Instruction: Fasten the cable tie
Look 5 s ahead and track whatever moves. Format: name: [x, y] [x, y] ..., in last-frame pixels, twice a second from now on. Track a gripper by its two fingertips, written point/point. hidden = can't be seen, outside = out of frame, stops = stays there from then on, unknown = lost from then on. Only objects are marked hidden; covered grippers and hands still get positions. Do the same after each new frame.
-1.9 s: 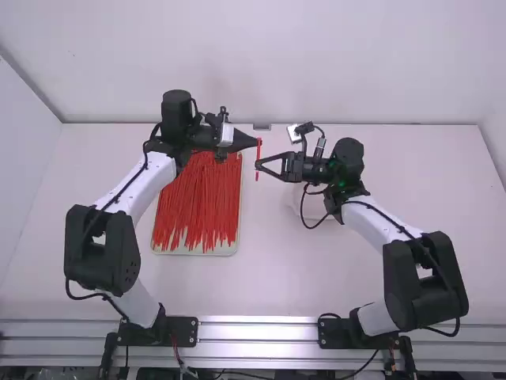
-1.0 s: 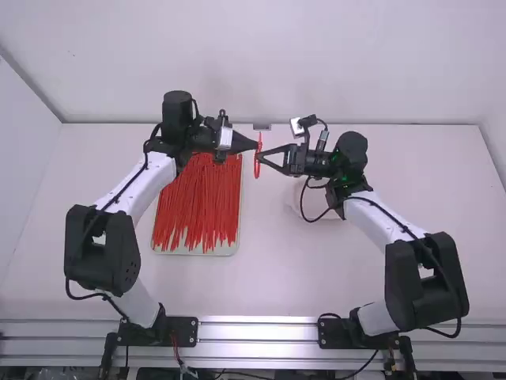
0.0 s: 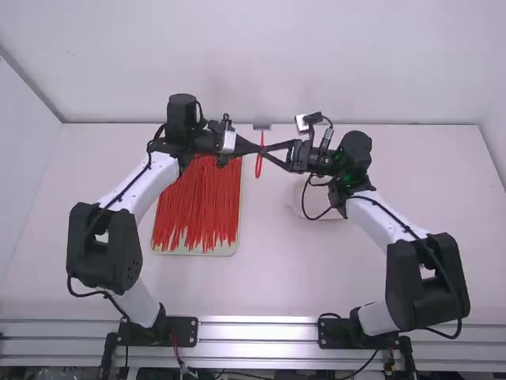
red cable tie: [259, 158] [266, 163] [274, 169] [274, 169] [275, 169] [275, 169] [275, 167] [275, 166] [275, 165] [275, 160] [277, 152]
robot's left gripper: [264, 150]/[264, 150] [268, 155]/[268, 155] [278, 162]/[278, 162] [278, 162]/[278, 162] [278, 163]/[278, 163] [278, 163]/[278, 163] [279, 160]/[279, 160] [279, 159]/[279, 159] [279, 159]/[279, 159] [278, 165]/[278, 165] [276, 176]/[276, 176]
robot's right gripper: [262, 150]/[262, 151] [272, 143]/[273, 146] [275, 144]/[276, 145] [275, 145]/[275, 145] [273, 141]/[273, 141] [272, 138]/[272, 138] [279, 143]/[278, 145] [273, 148]/[273, 148] [275, 146]/[275, 146] [276, 137]/[276, 137] [277, 116]/[277, 116]

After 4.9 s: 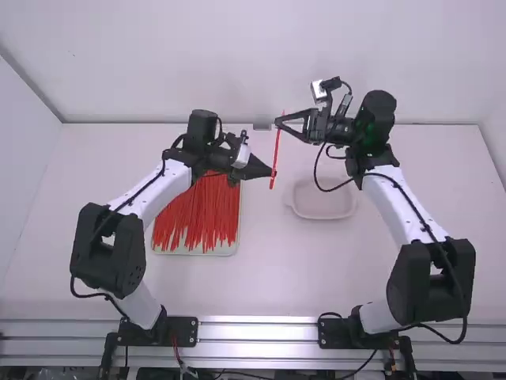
red cable tie: [276, 153] [279, 148] [276, 131] [274, 118] [274, 114] [275, 115] [290, 133] [307, 152] [317, 169] [322, 171] [321, 178]
robot's left gripper: [276, 174]/[276, 174] [276, 176]/[276, 176] [272, 157]/[272, 157] [273, 145]/[273, 145] [274, 144]/[274, 144] [276, 142]/[275, 146] [270, 129]/[274, 156] [244, 151]/[255, 162] [241, 161]/[253, 172] [240, 170]/[252, 181] [240, 170]/[252, 181]
robot's right gripper: [276, 121]/[276, 121] [280, 105]/[281, 104] [286, 119]/[291, 123] [268, 132]/[273, 134] [270, 133]/[271, 133] [270, 133]/[270, 133] [289, 147]/[289, 147] [302, 163]/[302, 163] [313, 184]/[313, 184] [319, 183]/[319, 183] [317, 189]/[317, 189]

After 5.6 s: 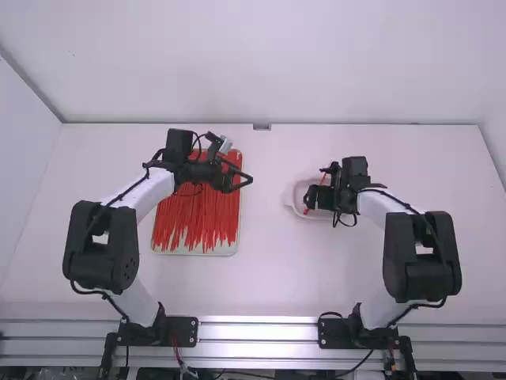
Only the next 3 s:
robot's left gripper: [239, 169]/[252, 180] [215, 166]/[234, 175] [203, 163]/[224, 172] [190, 165]/[210, 171] [172, 185]/[183, 187] [168, 214]/[169, 214] [169, 224]/[169, 224]
robot's right gripper: [304, 198]/[331, 201] [309, 194]/[337, 197] [317, 190]/[345, 192] [339, 193]/[362, 192] [352, 208]/[363, 208] [353, 231]/[354, 231] [359, 221]/[359, 221]

